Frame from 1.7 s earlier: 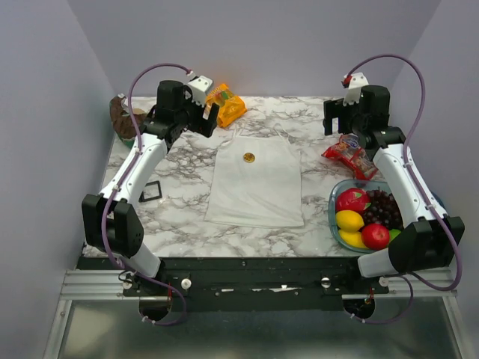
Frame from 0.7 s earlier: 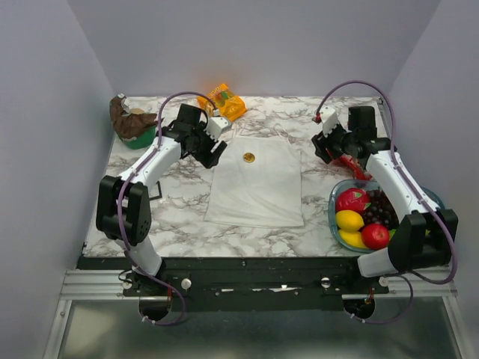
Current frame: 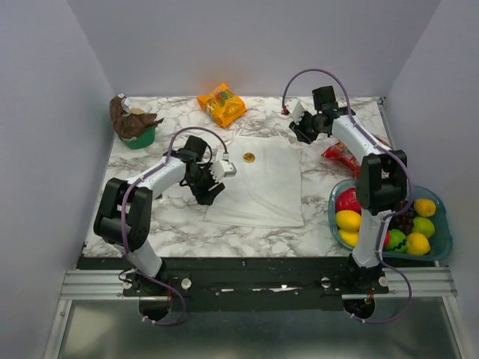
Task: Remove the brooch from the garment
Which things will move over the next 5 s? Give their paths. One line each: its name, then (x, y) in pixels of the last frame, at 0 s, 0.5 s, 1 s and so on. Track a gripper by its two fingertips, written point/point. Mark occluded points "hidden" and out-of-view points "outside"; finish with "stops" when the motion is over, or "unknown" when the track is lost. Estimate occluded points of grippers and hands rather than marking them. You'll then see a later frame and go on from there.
white camisole: (256, 182) (256, 182) (256, 182) (256, 182) (258, 180) (260, 180) (260, 181) (260, 181) (253, 189) (248, 196) (248, 196)
round gold brooch: (249, 157) (249, 157) (249, 157) (249, 157) (250, 156) (252, 156) (256, 157) (257, 158) (248, 165) (242, 171) (241, 171)
robot's left gripper: (206, 192)/(211, 204) (203, 197)/(206, 207) (180, 191)/(186, 205) (199, 199)/(209, 205) (206, 207)/(213, 209) (210, 210)/(210, 210) (202, 207)/(209, 210) (214, 204)/(220, 206) (210, 214)/(210, 214) (193, 215)/(203, 219) (191, 180)/(202, 181)
robot's right gripper: (299, 140)/(301, 135) (298, 157)/(300, 152) (295, 165)/(298, 156) (291, 149)/(297, 137) (294, 147)/(297, 140) (297, 144)/(297, 144) (305, 161)/(305, 161) (303, 160)/(305, 156) (293, 159)/(296, 152) (265, 160)/(268, 152) (246, 162)/(247, 152)

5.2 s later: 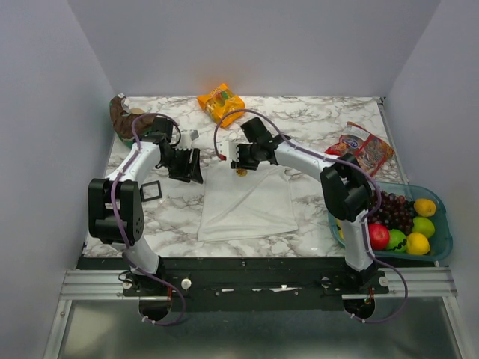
white camisole: (248, 197) (248, 197) (248, 196) (248, 194) (248, 194) (248, 194) (248, 194) (248, 194) (249, 193) (250, 190) (252, 188)
robot's left gripper: (191, 181)/(202, 181) (184, 164)/(196, 167) (181, 191)/(194, 195) (183, 189)/(195, 193) (184, 190)/(196, 194) (185, 191)/(197, 194) (186, 191)/(198, 194) (187, 190)/(199, 192) (188, 188)/(199, 191) stops
robot's right gripper: (241, 167)/(240, 157) (238, 177)/(237, 167) (238, 172)/(238, 163) (241, 169)/(241, 161) (234, 162)/(236, 153) (235, 169)/(237, 160) (240, 166)/(242, 158) (237, 173)/(239, 164) (241, 165)/(243, 157) (245, 159)/(245, 157) (250, 157)/(250, 157)

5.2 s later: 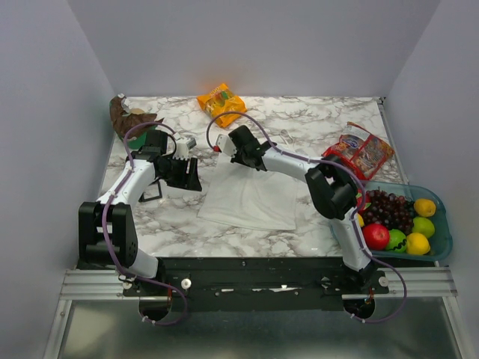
robot's right gripper: (252, 156)/(252, 156) (250, 156)/(250, 156) (246, 165)/(251, 155) (246, 159)/(251, 151) (252, 157)/(256, 148) (260, 155)/(260, 155) (256, 151)/(258, 149) (270, 155)/(275, 143) (266, 162)/(267, 152) (265, 160)/(265, 152) (266, 164)/(266, 164)

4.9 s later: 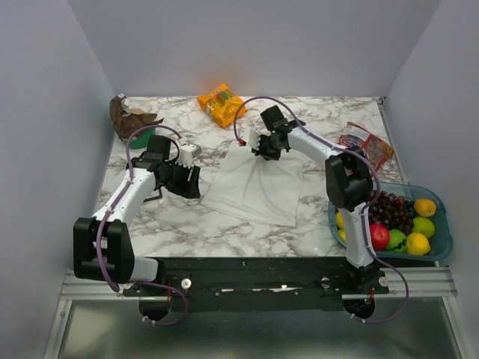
white camisole: (258, 184) (255, 193) stops
robot's left gripper: (189, 191)/(200, 196) (205, 183)/(214, 185) (229, 176)/(236, 180) (242, 176)/(248, 181) (242, 176)/(247, 181) (228, 185)/(236, 189) (224, 184)/(232, 189) stops
robot's right gripper: (265, 159)/(265, 159) (259, 180)/(259, 180) (260, 187)/(260, 187) (264, 186)/(264, 186) (264, 185)/(265, 185) (254, 167)/(256, 164) (257, 178)/(257, 175) (258, 180)/(259, 177) (257, 183)/(257, 181) stops

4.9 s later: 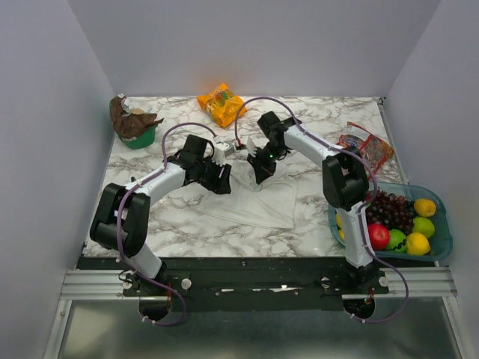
white camisole: (253, 195) (252, 192) (250, 185) (249, 183) (247, 186) (246, 189) stops
robot's left gripper: (222, 186)/(230, 191) (226, 173)/(236, 177) (230, 172)/(239, 175) (238, 177)/(243, 178) (230, 166)/(237, 169) (219, 157)/(226, 162) (223, 154)/(228, 158) (226, 157)/(229, 160) (226, 163)/(228, 167) (229, 166)/(229, 167) (229, 169)/(229, 169)
robot's right gripper: (257, 183)/(257, 183) (256, 161)/(256, 161) (251, 142)/(251, 142) (248, 142)/(248, 142) (235, 149)/(235, 149) (231, 157)/(231, 157) (231, 161)/(231, 161) (232, 165)/(232, 165) stops

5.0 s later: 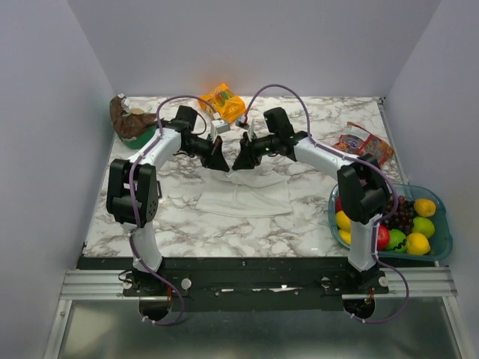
robot's left gripper: (229, 169)/(229, 169) (229, 169)/(229, 169) (229, 169)/(229, 169) (229, 170)/(229, 170) (230, 169)/(230, 170) (230, 172)/(231, 173) (230, 173)/(231, 174) (229, 174)/(230, 176) (230, 172)/(231, 173) (229, 171)/(230, 171) (219, 158)/(230, 166)

